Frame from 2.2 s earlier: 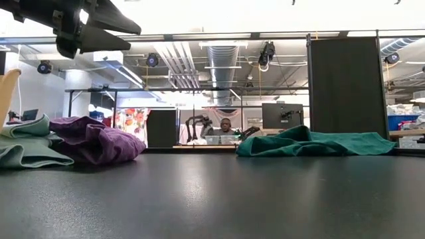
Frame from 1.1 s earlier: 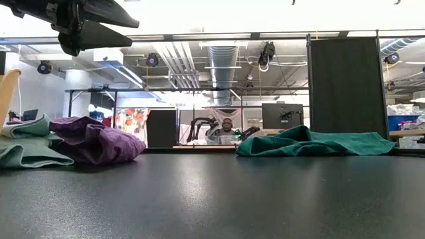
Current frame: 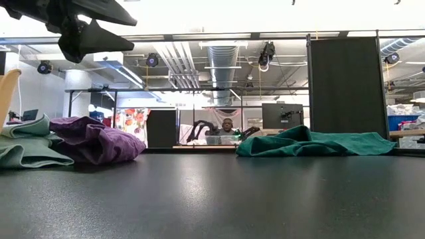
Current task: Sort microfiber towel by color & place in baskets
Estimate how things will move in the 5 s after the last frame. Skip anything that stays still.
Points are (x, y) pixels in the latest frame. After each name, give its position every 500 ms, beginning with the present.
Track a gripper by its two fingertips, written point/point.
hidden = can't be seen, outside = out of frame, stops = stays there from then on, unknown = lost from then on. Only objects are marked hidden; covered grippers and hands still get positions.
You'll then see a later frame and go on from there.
purple towel: (95, 140) (95, 140) (95, 140) (95, 140) (96, 141) (98, 144) (110, 146) (148, 82) hidden hidden hidden
light green towel: (30, 146) (30, 146) (30, 146) (30, 146) (30, 146) (31, 146) (36, 146) (43, 146) stops
left gripper: (137, 23)/(134, 46) (137, 19)/(135, 44) (147, 13)/(143, 40) (134, 28)/(129, 54) (86, 109)/(64, 112) (118, 133)/(89, 130) (140, 146)/(121, 142) outside outside outside outside

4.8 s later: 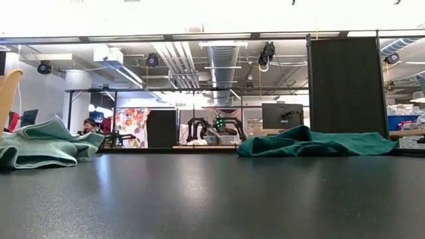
light green towel: (45, 145) (45, 145) (45, 145) (45, 145) (45, 145) (45, 145) (45, 145) (45, 145) (45, 145) (44, 149) (110, 107)
left gripper: outside outside outside outside outside outside outside outside (104, 102)/(86, 99) (63, 149)/(44, 139) outside

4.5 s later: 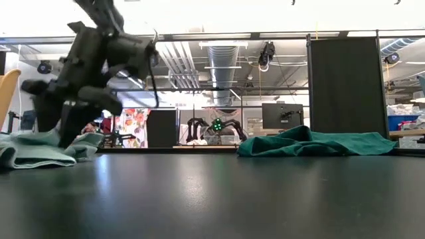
light green towel: (44, 149) (110, 107) (175, 64) (235, 27) (273, 12) (296, 5) (296, 9) (406, 16) hidden hidden hidden
left gripper: (63, 149)/(44, 139) outside outside outside outside outside (222, 5)/(214, 20) (210, 47)/(198, 58) (223, 28)/(211, 38) (215, 22)/(204, 33) (218, 30)/(206, 42)

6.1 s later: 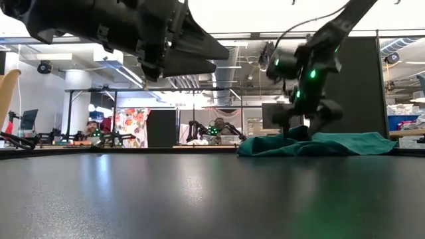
dark green towel: (312, 143) (301, 143) (291, 143) (256, 128) (186, 89) (116, 50) (31, 14) hidden hidden hidden hidden
tan plastic basket: (6, 102) (6, 102) (6, 102) (6, 102) (6, 102) (6, 102) (6, 102) (6, 102) (6, 102) (7, 106) (8, 112)
left gripper: (230, 54)/(216, 68) (246, 84)/(231, 93) (261, 114)/(246, 119) (271, 131)/(254, 134) outside outside outside outside outside outside outside
right gripper: (285, 139)/(309, 136) (288, 96)/(307, 102) (292, 53)/(305, 68) (300, 24)/(308, 44) (316, 15)/(318, 37) (331, 6)/(328, 30) (339, 0)/(333, 26) (336, 5)/(335, 32) (337, 29)/(342, 54) (339, 36)/(342, 58) (339, 37)/(340, 58)

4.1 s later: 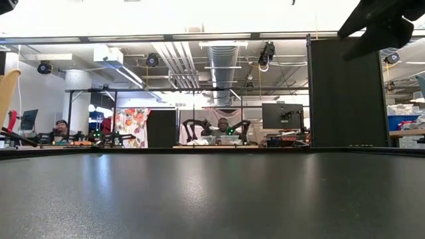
tan plastic basket: (6, 102) (7, 107) (9, 115) (12, 121) stops
right gripper: (338, 35)/(343, 58) (339, 36)/(341, 58) (341, 37)/(340, 59) (345, 39)/(341, 60) (348, 42)/(342, 62) (353, 43)/(346, 65) (344, 35)/(336, 58) (335, 28)/(327, 51) (314, 22)/(307, 44) (250, 24)/(248, 39) (231, 28)/(230, 41)

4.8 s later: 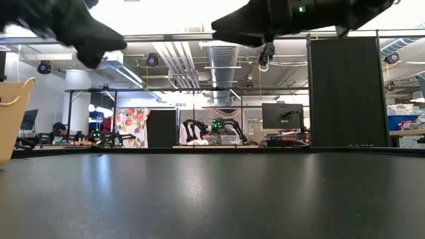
left gripper: (124, 39)/(127, 46) (117, 45)/(120, 51) (110, 51)/(112, 57) (107, 54)/(110, 60) (106, 55)/(109, 60) (105, 59)/(107, 63) (102, 65)/(105, 69) (101, 72)/(103, 75) (102, 77)/(104, 81) stops
right gripper: (211, 25)/(212, 36) (260, 33)/(256, 48) (308, 41)/(300, 61) (330, 53)/(322, 71) (330, 59)/(326, 70) (330, 58)/(330, 60) (331, 56)/(331, 59) (332, 58)/(332, 61) (332, 64)/(332, 67) stops

